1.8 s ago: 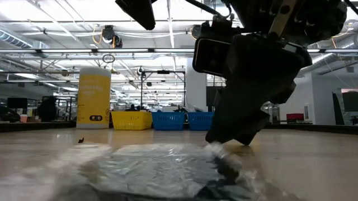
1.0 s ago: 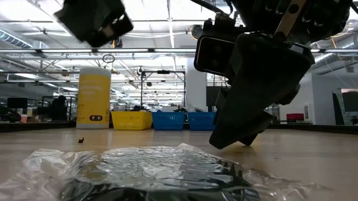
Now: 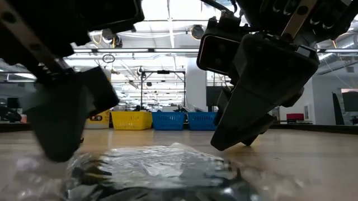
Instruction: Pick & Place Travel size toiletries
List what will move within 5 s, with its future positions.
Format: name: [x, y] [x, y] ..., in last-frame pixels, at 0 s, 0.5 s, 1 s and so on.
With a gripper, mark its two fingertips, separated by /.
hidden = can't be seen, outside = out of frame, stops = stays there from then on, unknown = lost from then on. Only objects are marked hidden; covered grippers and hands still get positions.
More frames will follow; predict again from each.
black hairbrush in clear plastic wrapper: [158, 178] [196, 178] [234, 179] [250, 180] [250, 179] [247, 179] [222, 179] [192, 178] [174, 178] [164, 174] [155, 170]
robot's left gripper: [71, 151]/outside [116, 194]/[43, 141] [121, 194]/[59, 152] [120, 195]/[55, 157] [145, 184]/[101, 150] [145, 185]/[103, 154] [146, 185]/[107, 160] [161, 177]/[135, 155] [164, 175]/[144, 155] [167, 173]/[152, 159] [169, 172]/[155, 160]
robot's right gripper: [276, 183]/[267, 191] [298, 177]/[285, 189] outside [309, 182]/[300, 189] [300, 177]/[292, 187] [335, 200]/outside [343, 186]/[332, 199] outside outside outside outside

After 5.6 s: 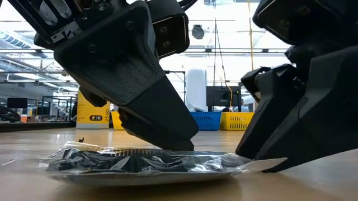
black hairbrush in clear plastic wrapper: [144, 165] [149, 156] [154, 147] [152, 130] [159, 98] [183, 76] [190, 80] [198, 89] [200, 100] [197, 106] [201, 114]
robot's left gripper: [177, 167]/[169, 153] [182, 163]/[181, 158] [166, 170]/[159, 177] [175, 153]/[175, 153] [183, 74]/[183, 74] [193, 68]/[193, 68] [193, 66]/[193, 66] [203, 78]/[203, 78] [204, 96]/[204, 96] [201, 98]/[202, 98] [198, 94]/[201, 95]
robot's right gripper: [259, 167]/[245, 158] [270, 151]/[252, 143] [266, 147]/[249, 140] [260, 143]/[245, 136] [254, 140]/[241, 133] [251, 141]/[239, 134] [226, 141]/[220, 134] [213, 109]/[209, 105] [220, 111]/[216, 107] [218, 111]/[214, 107] [216, 111]/[213, 108]

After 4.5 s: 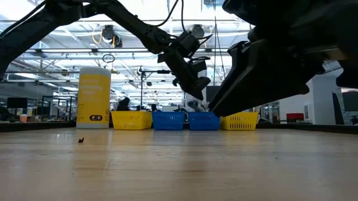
black hairbrush in clear plastic wrapper: [197, 106] [201, 114] stops
robot's left gripper: [201, 98]/[202, 98] [198, 94]/[201, 95] [179, 73]/[181, 73] [144, 72]/[145, 71] [110, 81]/[110, 78] [95, 97]/[95, 93] [96, 84]/[95, 80] [96, 83]/[95, 81] [97, 81]/[96, 79] stops
robot's right gripper: [218, 111]/[214, 107] [216, 111]/[213, 108] [227, 95]/[227, 94] [252, 67]/[251, 68] [260, 57]/[260, 58] [270, 54]/[270, 55] [279, 45]/[279, 46] [281, 53]/[280, 55] [281, 54]/[280, 55] [280, 48]/[279, 50] [280, 47]/[279, 49]

